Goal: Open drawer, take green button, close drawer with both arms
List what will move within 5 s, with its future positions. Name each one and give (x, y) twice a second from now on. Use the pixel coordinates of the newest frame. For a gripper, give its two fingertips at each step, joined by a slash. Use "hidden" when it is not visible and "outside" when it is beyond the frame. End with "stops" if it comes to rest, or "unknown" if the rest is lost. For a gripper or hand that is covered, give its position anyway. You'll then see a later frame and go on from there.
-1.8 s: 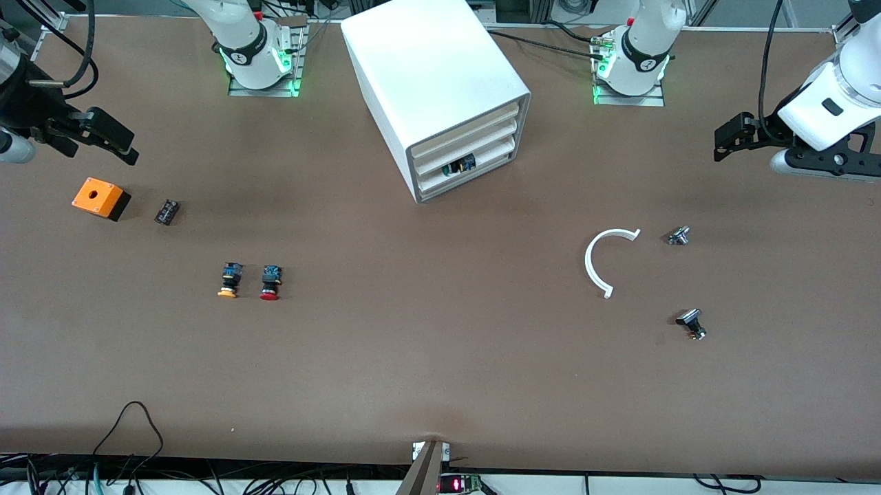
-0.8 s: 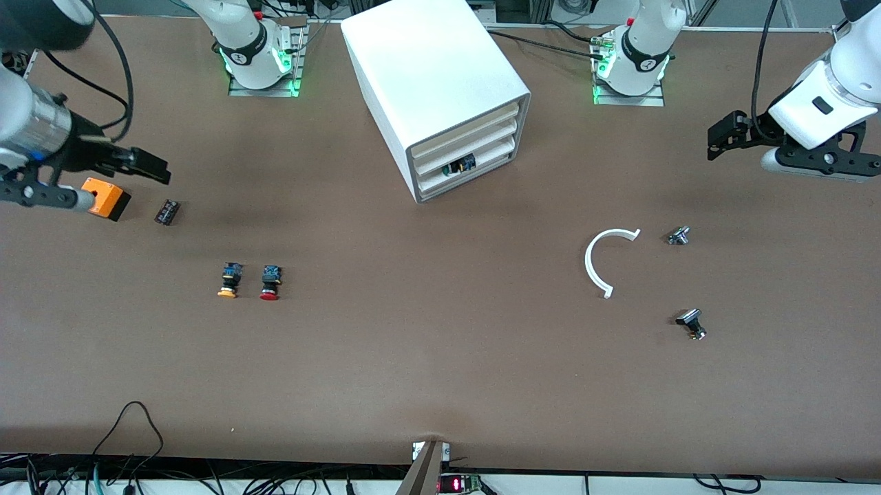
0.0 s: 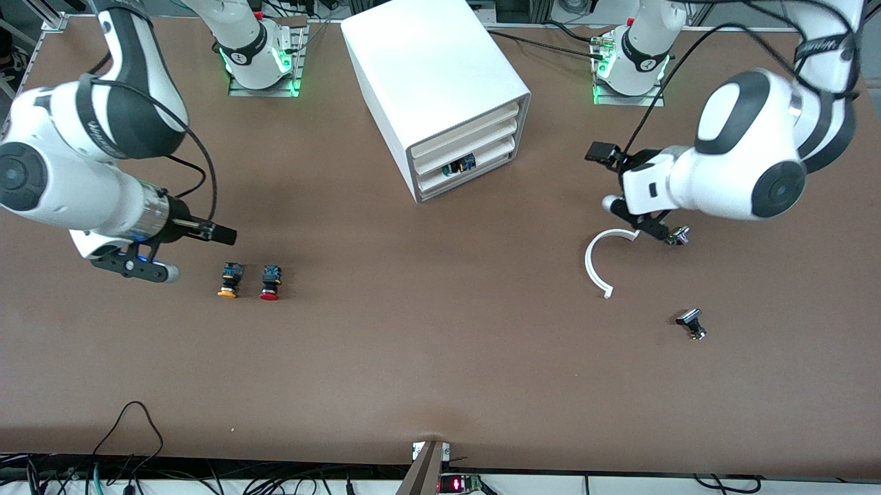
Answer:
white bottom drawer: (447, 142) (447, 142) (447, 142) (447, 142) (447, 142) (448, 142) (454, 151) (472, 176) (487, 197) stops
green push button: (458, 165) (458, 165) (458, 165) (458, 165) (458, 165) (459, 166) (465, 177) (481, 207) (497, 229) stops
robot's left gripper: (590, 154)/(624, 174) (535, 171)/(554, 197) (515, 174)/(524, 194) (500, 164)/(506, 180) (487, 154)/(492, 169) (484, 154)/(486, 162) (488, 163)/(488, 167) (511, 199)/(512, 203) (525, 215)/(528, 222) (540, 212)/(552, 235) (577, 212)/(603, 232)
robot's right gripper: (187, 227)/(230, 238) (236, 234)/(274, 250) (274, 225)/(310, 245) (296, 220)/(331, 243) (321, 226)/(354, 252) (343, 233)/(374, 262) (355, 240)/(383, 273) (397, 228)/(421, 263) (436, 217)/(459, 250) (465, 215)/(486, 245) (484, 217)/(504, 246)

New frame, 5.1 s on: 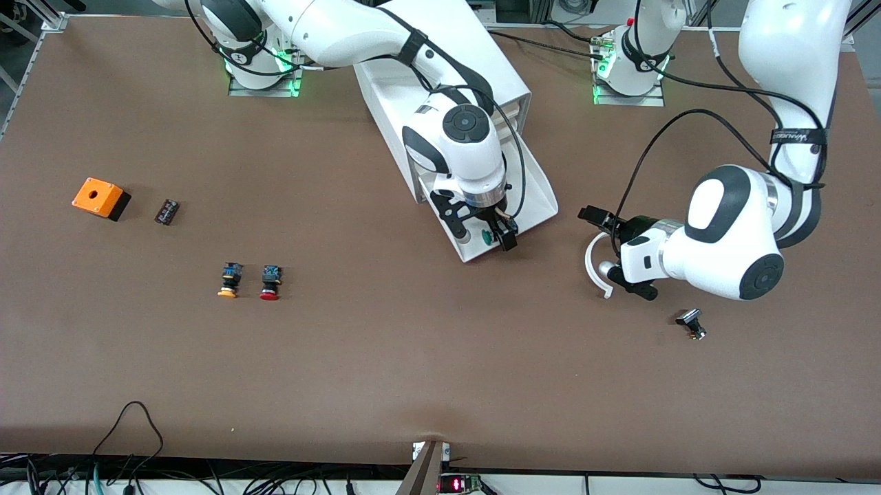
white bottom drawer: (487, 197) (487, 197) (487, 197) (487, 197) (487, 197) (487, 197) (486, 195) (480, 186) (465, 164) (453, 148) (448, 142)
green push button: (500, 231) (500, 231) (500, 231) (495, 234) (446, 253) (360, 273) (318, 279) (324, 275) stops
robot's left gripper: (580, 213)/(609, 231) (595, 218)/(638, 223) (600, 224)/(647, 225) (593, 225)/(640, 223) (567, 250)/(610, 239) (536, 263)/(572, 249) (517, 259)/(549, 245) (497, 237)/(527, 221) (482, 212)/(513, 198) (467, 196)/(499, 182) (460, 186)/(492, 173)
robot's right gripper: (486, 218)/(505, 247) (493, 220)/(512, 247) (503, 224)/(513, 237) (503, 225)/(512, 237) (449, 240)/(463, 251) (353, 255)/(371, 260) (310, 268)/(327, 268) (316, 267)/(331, 266) (309, 266)/(333, 264) (252, 272)/(291, 269) (184, 267)/(229, 261)

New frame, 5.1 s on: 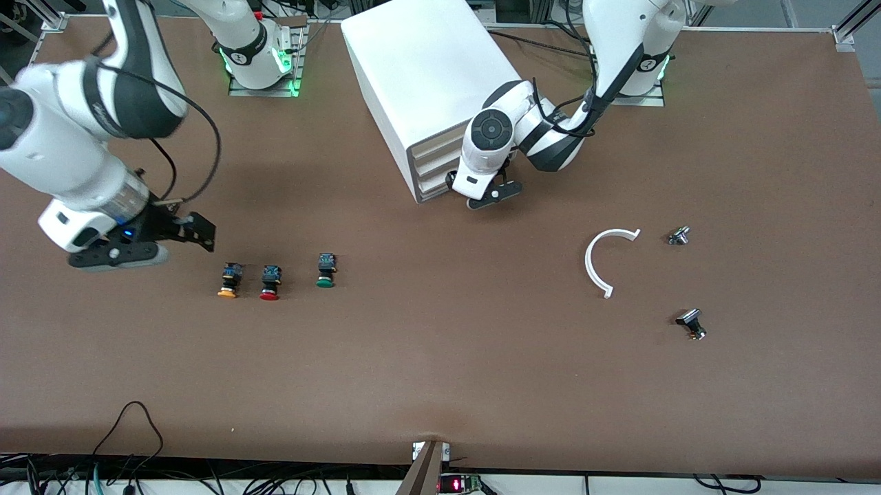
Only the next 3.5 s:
robot's left gripper: (459, 184)/(490, 171) (461, 179)/(493, 167) (487, 198)/(523, 185) (555, 206)/(601, 201) (670, 211)/(723, 217) (747, 190)/(803, 195) (740, 193)/(796, 197) (743, 179)/(801, 184)
robot's right gripper: (164, 255)/(211, 250) (113, 213)/(167, 213) (80, 176)/(136, 181) (63, 166)/(121, 172) (56, 165)/(112, 174) stops

